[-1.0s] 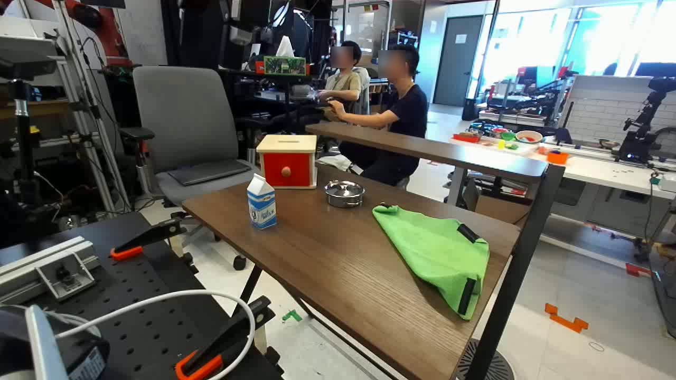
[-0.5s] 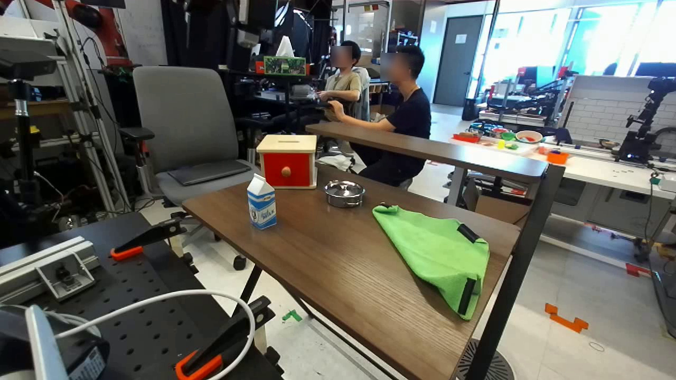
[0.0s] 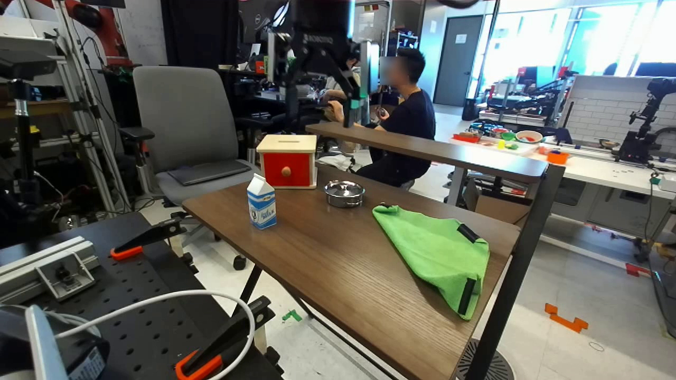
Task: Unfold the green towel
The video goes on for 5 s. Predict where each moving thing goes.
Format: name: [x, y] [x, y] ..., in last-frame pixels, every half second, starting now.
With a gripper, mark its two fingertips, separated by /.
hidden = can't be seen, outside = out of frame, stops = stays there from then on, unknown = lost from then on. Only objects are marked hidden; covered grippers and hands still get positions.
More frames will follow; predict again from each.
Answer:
gripper: [347, 127]/[294, 116] [435, 164]/[384, 165] [488, 188]/[438, 190] [505, 201]/[456, 202] [507, 216]/[458, 214] [490, 216]/[444, 212] [487, 226]/[442, 221] [479, 235]/[448, 231] [482, 230]/[451, 228] [479, 232]/[452, 230] [471, 234]/[458, 233]

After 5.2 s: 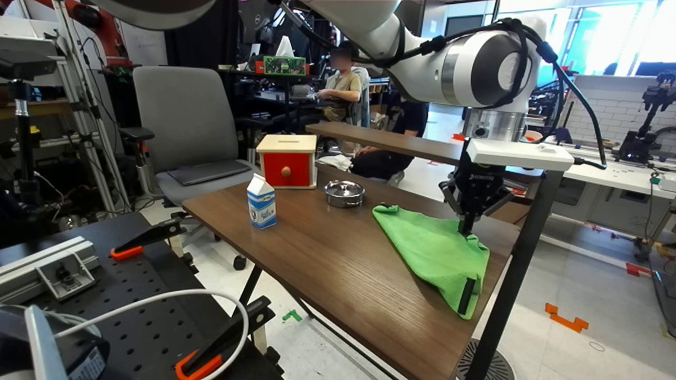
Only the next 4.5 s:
green towel: [439, 251] [442, 251] [446, 250] [453, 248] [453, 246] [448, 248] [442, 249] [430, 257] [411, 272] [395, 274]
gripper: [466, 234]/[463, 233] [467, 227]/[465, 227] [472, 225]/[470, 225] [474, 215]/[472, 215] [464, 204]/[462, 204] [441, 198]/[439, 197] [407, 199]/[405, 199] [371, 211]/[369, 210] [331, 224]/[325, 223] [337, 225]/[302, 220]

